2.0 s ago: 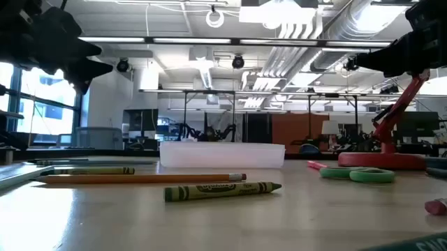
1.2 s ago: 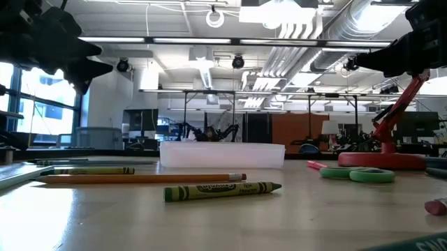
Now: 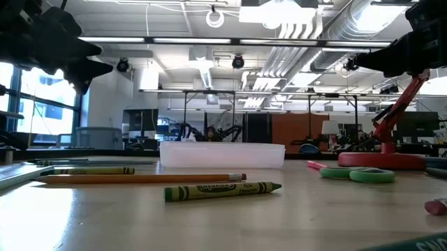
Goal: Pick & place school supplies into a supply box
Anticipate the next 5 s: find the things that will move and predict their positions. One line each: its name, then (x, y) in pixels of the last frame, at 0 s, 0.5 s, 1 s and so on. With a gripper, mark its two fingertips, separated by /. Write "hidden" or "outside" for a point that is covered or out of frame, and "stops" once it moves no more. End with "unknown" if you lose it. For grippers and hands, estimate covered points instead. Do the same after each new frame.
robot's left gripper: (112, 68)/(99, 49) (112, 68)/(99, 49) (112, 68)/(99, 49) (112, 67)/(99, 49) (115, 51)/(100, 30) (110, 67)/(92, 43) (114, 83)/(105, 59) (124, 88)/(125, 75) (126, 81)/(127, 68) (126, 76)/(128, 63) (126, 68)/(128, 55)
robot's right gripper: (356, 61)/(356, 61) (356, 61)/(356, 61) (356, 61)/(356, 61) (356, 61)/(356, 61) (356, 61)/(356, 61) (356, 61)/(356, 61) (355, 49)/(355, 49) (355, 30)/(355, 30) (351, 50)/(351, 52) (343, 95)/(339, 93) (318, 116)/(314, 115)

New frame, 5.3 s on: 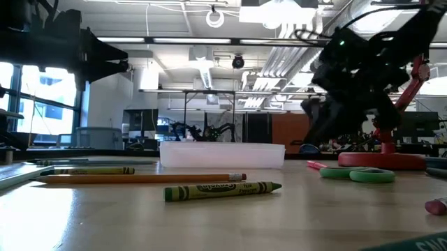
red pen: (319, 166) (319, 166) (319, 166) (321, 166) (324, 166) (321, 160) (297, 131) (250, 105) (213, 156) (208, 160) (208, 160)
robot's left gripper: (127, 69)/(128, 56) (127, 69)/(128, 56) (127, 70)/(128, 57) (127, 75)/(128, 62) (127, 75)/(128, 62) (127, 75)/(128, 62) (127, 75)/(128, 62) (125, 77)/(128, 64) (125, 80)/(128, 67) (124, 94)/(126, 80) (138, 84)/(141, 73)
robot's right gripper: (313, 146)/(307, 144) (319, 157)/(311, 155) (321, 180)/(313, 178) (322, 185)/(319, 183) (330, 190)/(326, 188) (313, 172)/(313, 171) (310, 134)/(310, 133) (237, 108)/(237, 108) (203, 150)/(202, 148) (214, 150)/(213, 145) (209, 115)/(209, 111)

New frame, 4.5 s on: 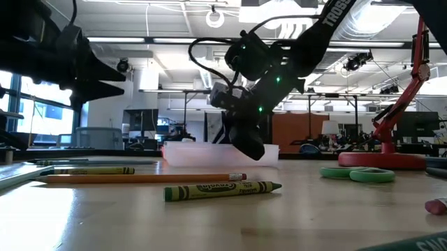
robot's left gripper: (124, 94)/(126, 80) (138, 84)/(141, 73) (142, 138)/(148, 136) (136, 165)/(142, 167) (135, 168)/(140, 171) (144, 159)/(151, 161) (145, 172)/(154, 174) (132, 179)/(135, 179) (132, 178)/(140, 177) (132, 179)/(134, 179) (142, 163)/(143, 163)
robot's right gripper: (214, 150)/(213, 145) (209, 115)/(209, 111) (213, 116)/(213, 112) (213, 116)/(212, 112) (210, 117)/(209, 113) (210, 117)/(209, 113) (210, 116)/(208, 112) (211, 118)/(210, 114) (212, 119)/(210, 115) (212, 117)/(210, 112) (213, 115)/(211, 111)

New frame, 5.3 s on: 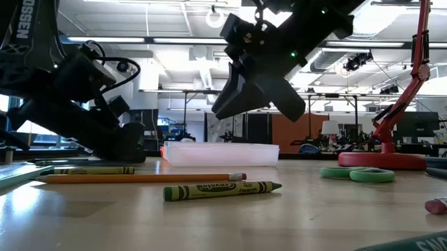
grey-blue pen: (93, 162) (106, 144) (157, 116) (203, 118) (206, 133) hidden hidden hidden hidden hidden hidden
black marker: (438, 173) (438, 173) (438, 173) (438, 173) (438, 173) (438, 173) (438, 173) (441, 174) (440, 176) (437, 179) (412, 178)
robot's left gripper: (137, 166)/(139, 166) (160, 138)/(161, 138) (222, 92)/(223, 91) (249, 138)/(251, 138) (244, 146)/(246, 146) (243, 145)/(250, 143) (268, 117)/(274, 113) (294, 76)/(297, 70) outside outside outside
robot's right gripper: (218, 116)/(216, 110) (219, 115)/(217, 110) (265, 81)/(263, 78) (296, 67)/(294, 67) (307, 74)/(302, 73) (403, 136)/(387, 136) outside outside/(443, 169) outside/(442, 178) outside/(435, 202) (405, 186)/(404, 185)

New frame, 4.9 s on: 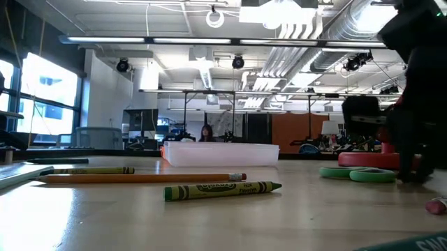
black marker: (415, 178) (401, 176) (327, 127) (277, 134) (228, 140) hidden hidden hidden hidden hidden hidden
green-handled scissors: (357, 174) (346, 173) (335, 171) stops
robot's right gripper: (410, 181)/(408, 180) (375, 180)/(374, 180) (288, 123)/(288, 123) (217, 114)/(217, 114) (199, 133)/(198, 131) (200, 134)/(198, 131) (201, 135)/(199, 132) (200, 134)/(199, 131) (197, 130)/(196, 127) (195, 127)/(194, 124) (195, 126)/(194, 124)

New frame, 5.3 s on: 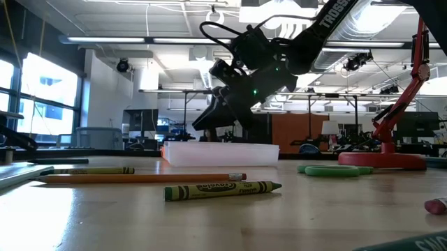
yellow highlighter: hidden hidden (23, 165) (39, 165) (34, 165) (30, 166) (78, 124) (160, 96) (198, 139) (201, 161) (201, 161)
robot's left gripper: outside outside (68, 170)/(74, 169) (72, 171)/(86, 170) (80, 172)/(92, 172) (89, 172)/(97, 173) (106, 140)/(116, 138) (207, 110)/(214, 110) (228, 151)/(237, 151) (235, 94)/(240, 92) (173, 21)/(175, 18)
robot's right gripper: (195, 127)/(194, 124) (195, 126)/(194, 124) (195, 127)/(195, 125) (196, 128)/(195, 125) (196, 128)/(195, 125) (197, 131)/(197, 129) (203, 107)/(202, 107) (271, 121)/(269, 120) (285, 120)/(283, 117) (278, 116)/(274, 114) (279, 137)/(275, 135)

